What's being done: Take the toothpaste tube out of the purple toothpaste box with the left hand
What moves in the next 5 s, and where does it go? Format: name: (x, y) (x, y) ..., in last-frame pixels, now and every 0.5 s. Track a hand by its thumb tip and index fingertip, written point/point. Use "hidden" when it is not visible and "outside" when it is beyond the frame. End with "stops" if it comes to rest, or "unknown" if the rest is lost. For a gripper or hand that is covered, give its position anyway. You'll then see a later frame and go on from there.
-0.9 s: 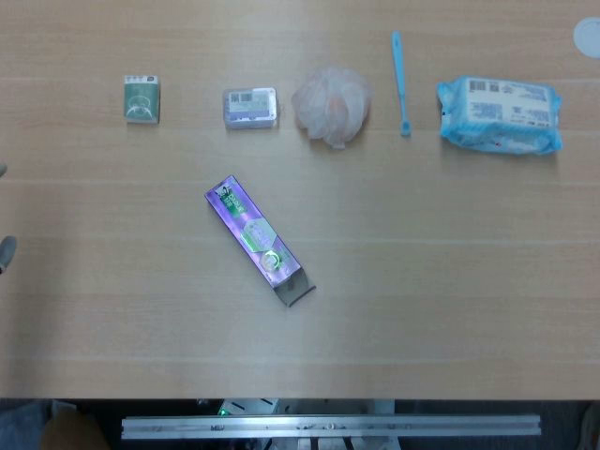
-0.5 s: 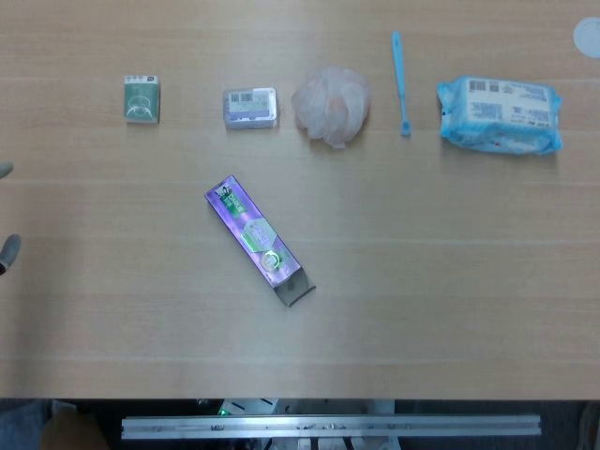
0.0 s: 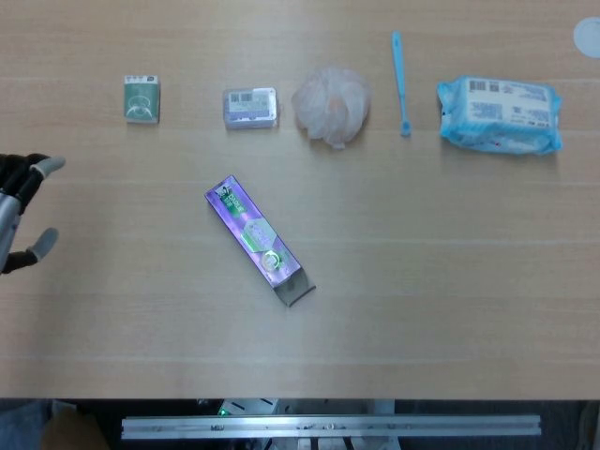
purple toothpaste box: (259, 239) (259, 239) (259, 239) (259, 239) (258, 239) (255, 238) (253, 236) (253, 236) (253, 236) (250, 233) (234, 217)
left robot hand: (53, 232)/(62, 161) (129, 236)/(164, 178) (189, 222)/(220, 178) (223, 215)/(249, 181) (220, 219)/(240, 188) (194, 227)/(223, 189) (177, 238)/(213, 187) (184, 250)/(215, 190) (196, 255)/(222, 202) (202, 250)/(221, 210) (184, 228)/(206, 190)

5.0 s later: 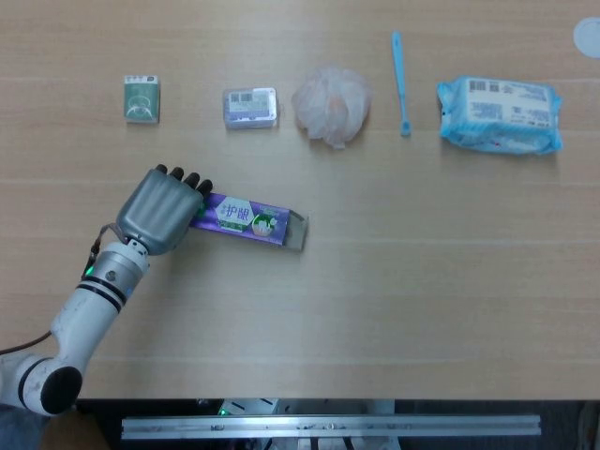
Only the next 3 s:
purple toothpaste box: (234, 217) (201, 182) (194, 165) (203, 170) (202, 201) (193, 211) (193, 211)
toothpaste tube with white cap: hidden (221, 192) (297, 194) (312, 194) stops
left robot hand: (184, 228)/(206, 190) (156, 190)/(180, 158) (149, 178)/(175, 140) (149, 184)/(175, 144) (151, 220)/(172, 175) (139, 233)/(164, 169) (98, 207)/(103, 130)

